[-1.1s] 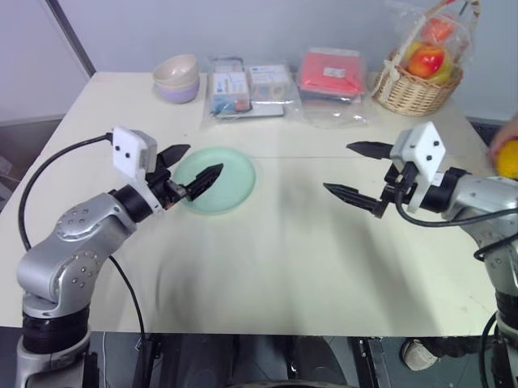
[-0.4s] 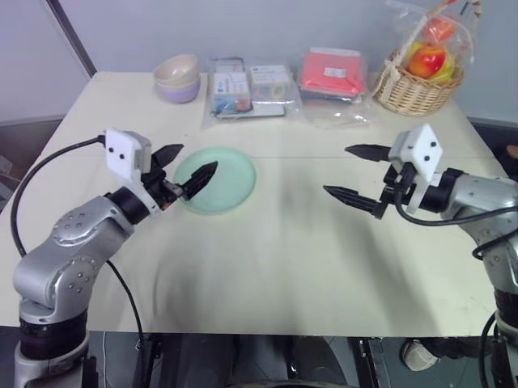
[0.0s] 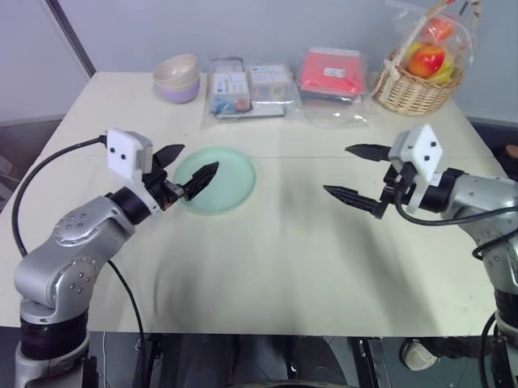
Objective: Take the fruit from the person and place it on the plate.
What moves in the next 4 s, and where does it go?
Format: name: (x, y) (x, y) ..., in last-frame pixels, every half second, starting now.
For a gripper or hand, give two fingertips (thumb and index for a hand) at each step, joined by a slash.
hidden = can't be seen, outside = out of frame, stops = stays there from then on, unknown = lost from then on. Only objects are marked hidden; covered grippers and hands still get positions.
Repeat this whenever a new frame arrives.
yellow mango: hidden hidden (344, 78) (316, 98) (317, 98) (315, 101) (297, 106) (239, 148) (211, 174)
left gripper: (185, 145)/(219, 162) (186, 143)/(220, 160) (191, 136)/(226, 152) (209, 116)/(243, 130) (209, 125)/(244, 141) (200, 130)/(236, 146) (182, 140)/(219, 152) (151, 161)/(190, 171) (145, 176)/(183, 186)
right gripper: (345, 149)/(323, 185) (346, 148)/(323, 184) (347, 146)/(324, 183) (344, 128)/(317, 163) (330, 102)/(300, 131) (318, 95)/(293, 116) (303, 103)/(278, 125) (246, 148)/(225, 166) (221, 169)/(203, 188)
human hand: outside outside (327, 61)/(325, 53) (297, 84)/(294, 75) (298, 86)/(294, 76) (306, 93)/(300, 83) (349, 82)/(340, 74) (464, 148)/(453, 139) (501, 171)/(488, 157)

